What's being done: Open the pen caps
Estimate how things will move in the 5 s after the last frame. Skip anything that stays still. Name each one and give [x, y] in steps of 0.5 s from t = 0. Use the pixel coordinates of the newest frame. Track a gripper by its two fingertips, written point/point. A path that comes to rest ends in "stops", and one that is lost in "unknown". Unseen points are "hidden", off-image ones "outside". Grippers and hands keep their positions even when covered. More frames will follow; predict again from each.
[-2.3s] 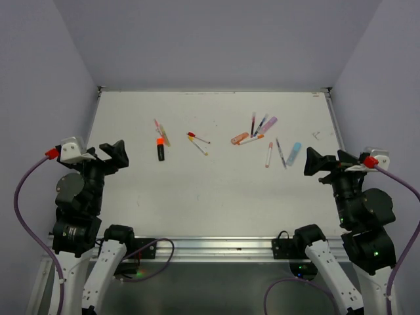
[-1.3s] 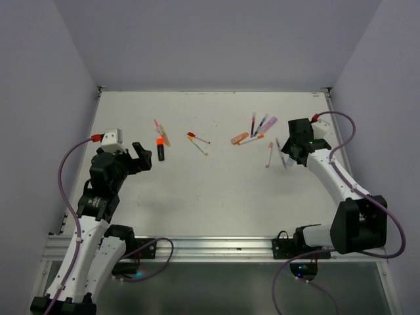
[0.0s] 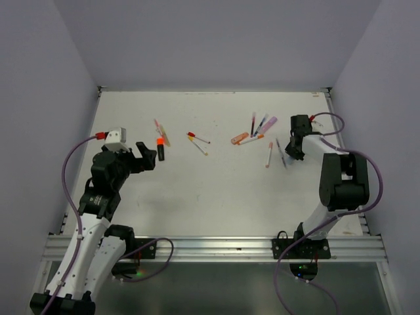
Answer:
light blue highlighter: [293, 154] [253, 130] [224, 151] [222, 152] [220, 152] [215, 152] [206, 151] [205, 153] [206, 157] [208, 160] [213, 172]
light blue cap: hidden [255, 121] [222, 140] [219, 140] [218, 140] hidden [204, 139] [202, 142] [203, 146] [205, 150] [202, 136]
robot's left gripper: [133, 153]/[155, 151] [162, 142]/[179, 143] [203, 140]/[219, 141] [210, 140]/[223, 140] [213, 141]/[223, 141] [218, 139]/[222, 139] [208, 138]/[211, 139] [208, 147]/[210, 149] [209, 147]/[210, 150] [210, 147]/[211, 150] [212, 135]/[213, 138]
robot's right gripper: [293, 155]/[294, 156] [256, 137]/[259, 137] [224, 158]/[228, 157] [221, 157]/[224, 156] [219, 158]/[222, 156] [217, 158]/[222, 155] [208, 171]/[220, 157] [203, 176]/[209, 161] [201, 173]/[203, 164] [201, 174]/[202, 171] [207, 184]/[207, 181]

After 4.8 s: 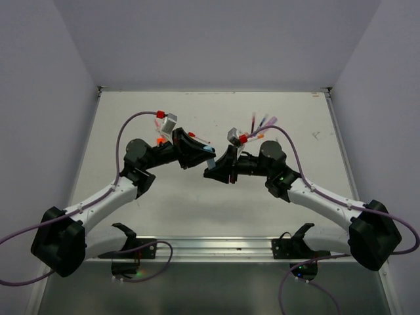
light blue highlighter: [211, 162] [218, 192] [209, 177] [196, 178] [187, 180] [182, 182] [174, 185] stops
light blue cap: [208, 151] [190, 105] hidden hidden [164, 184] [162, 184] [159, 183] stops
black and orange highlighter: [161, 150] [161, 150] hidden hidden [161, 150] [161, 150] [161, 150] [161, 150] [161, 150] [164, 149] [169, 147]
orange cap: [160, 141] [160, 141] hidden hidden [160, 141] [160, 141] [160, 141] [160, 141] hidden hidden [167, 136]
robot's left gripper: [214, 148]/[214, 151] [198, 100]/[199, 103] [175, 152]/[179, 152] [163, 177]/[167, 176] [163, 184]/[167, 184] [152, 178]/[173, 176] [132, 157]/[156, 151] [143, 160]/[165, 156] [151, 156]/[165, 152] [159, 154]/[164, 153] [165, 154]/[170, 153]
robot's right gripper: [204, 176]/[205, 173] [212, 202]/[213, 200] [203, 187]/[204, 186] [186, 192]/[188, 191] [183, 190]/[185, 190] [179, 188]/[182, 188] [169, 186]/[177, 186] [178, 180]/[195, 178] [204, 176]/[225, 172] [209, 178]/[230, 173] [204, 179]/[223, 172]

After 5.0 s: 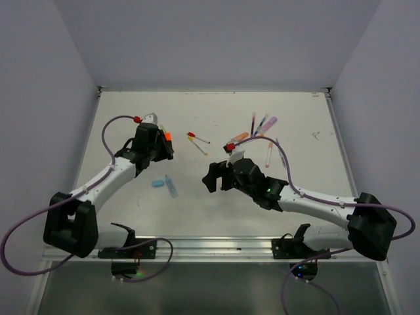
black and orange highlighter: [169, 146] [184, 148] [190, 148] [191, 150] [193, 152] [198, 155] [195, 162] [193, 159] [192, 160] [193, 163] [196, 166]
orange cap: [167, 136] [182, 137] [188, 138] [190, 139] [190, 142] [193, 145] [190, 154] [187, 149] [186, 148] [188, 152] [192, 156]
robot's left gripper: [168, 152]/[172, 151] [183, 154]/[187, 153] [190, 155]/[194, 154] [191, 156]/[194, 155] [181, 152]/[196, 150] [186, 140]/[194, 145] [193, 143]/[194, 149] [193, 148]/[194, 151] [192, 147]/[192, 148] [192, 150]/[193, 151] [199, 156]/[200, 158]
robot's right gripper: [203, 179]/[221, 172] [195, 174]/[210, 167] [186, 167]/[197, 161] [191, 161]/[193, 161] [198, 167]/[200, 166] [201, 169]/[202, 167] [199, 175]/[200, 174] [197, 173]/[198, 172] [196, 173]/[196, 172] [196, 180]/[199, 171] [189, 174]/[192, 165]

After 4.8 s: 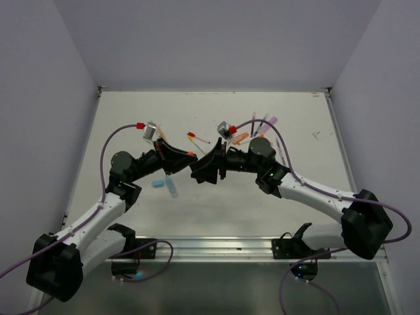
black and orange highlighter: [194, 167] [198, 166] [201, 168] [208, 193] [215, 187] [217, 181] [208, 179] [201, 181] [195, 183] [189, 185] [188, 186]
orange cap: [191, 156] [194, 155] [197, 156] [186, 121] hidden hidden hidden hidden hidden [177, 184] [177, 184]
robot's left gripper: [196, 155]/[197, 157] [200, 154]/[200, 156] [202, 154]/[202, 155] [194, 117]/[195, 119] [190, 131]/[192, 131] [187, 178]/[190, 177] [181, 186]/[184, 186] [170, 181]/[188, 177] [159, 161]/[181, 156] [149, 150]/[173, 147] [150, 153]/[173, 153]
robot's right gripper: [191, 174]/[195, 165] [189, 174]/[191, 169] [192, 174]/[193, 172] [198, 198]/[199, 196] [205, 191]/[206, 189] [212, 183]/[214, 182] [202, 181]/[204, 181] [195, 184]/[197, 184] [184, 181]/[195, 180] [228, 140]/[246, 144] [265, 122]/[278, 129]

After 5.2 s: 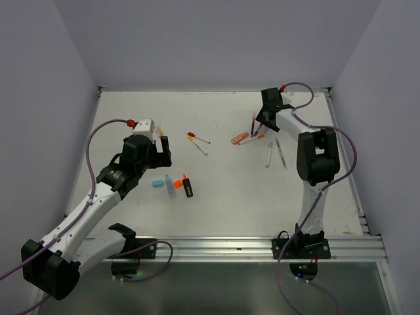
lilac highlighter: [268, 125] [268, 126] [270, 127] [234, 141] [221, 149] [217, 154] [216, 154] [210, 157] [206, 159] stops
lilac cap: hidden hidden hidden [222, 134] [218, 139] [213, 144] [213, 144] [207, 147] [203, 149] stops
robot's left gripper: [146, 154]/[170, 153] [145, 154]/[169, 153] [152, 154]/[175, 155] [178, 140]/[196, 139] [204, 140]/[217, 139] [212, 142]/[221, 141] [216, 143]/[219, 142] [209, 145]/[211, 145] [210, 151]/[212, 153] stops
robot's right gripper: [263, 121]/[274, 127] [265, 128]/[271, 132] [268, 129]/[273, 131] [229, 143]/[234, 142] [218, 162]/[223, 159] [216, 160]/[220, 158] [214, 161]/[219, 158] [207, 168]/[220, 158] [203, 177]/[211, 166] [201, 174]/[202, 172] [201, 175]/[202, 173]

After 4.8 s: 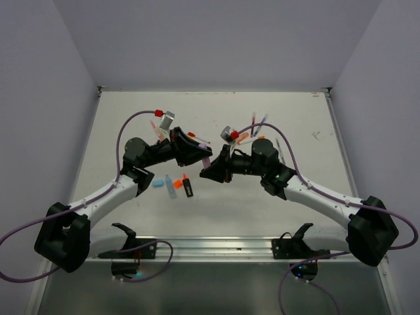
lilac highlighter: [206, 159] [209, 159] [214, 196] [222, 186] [226, 179] [214, 178] [206, 178] [193, 184] stops
lilac cap: [203, 149] [207, 148] [194, 118] [194, 125] hidden hidden [205, 175] stops
robot's left gripper: [211, 149]/[212, 151] [214, 147]/[214, 150] [203, 115]/[205, 118] [200, 126]/[203, 127] [198, 176]/[202, 175] [192, 182]/[197, 181] [182, 176]/[200, 173] [172, 164]/[193, 160] [156, 155]/[178, 152] [149, 157]/[173, 156] [149, 157]/[172, 156]
robot's right gripper: [200, 174]/[201, 172] [203, 175]/[203, 172] [210, 206]/[211, 204] [218, 196]/[219, 195] [222, 189]/[225, 189] [209, 188]/[211, 188] [204, 188]/[207, 188] [198, 185]/[208, 184] [241, 155]/[256, 157] [279, 151]/[291, 157] [279, 154]/[287, 158]

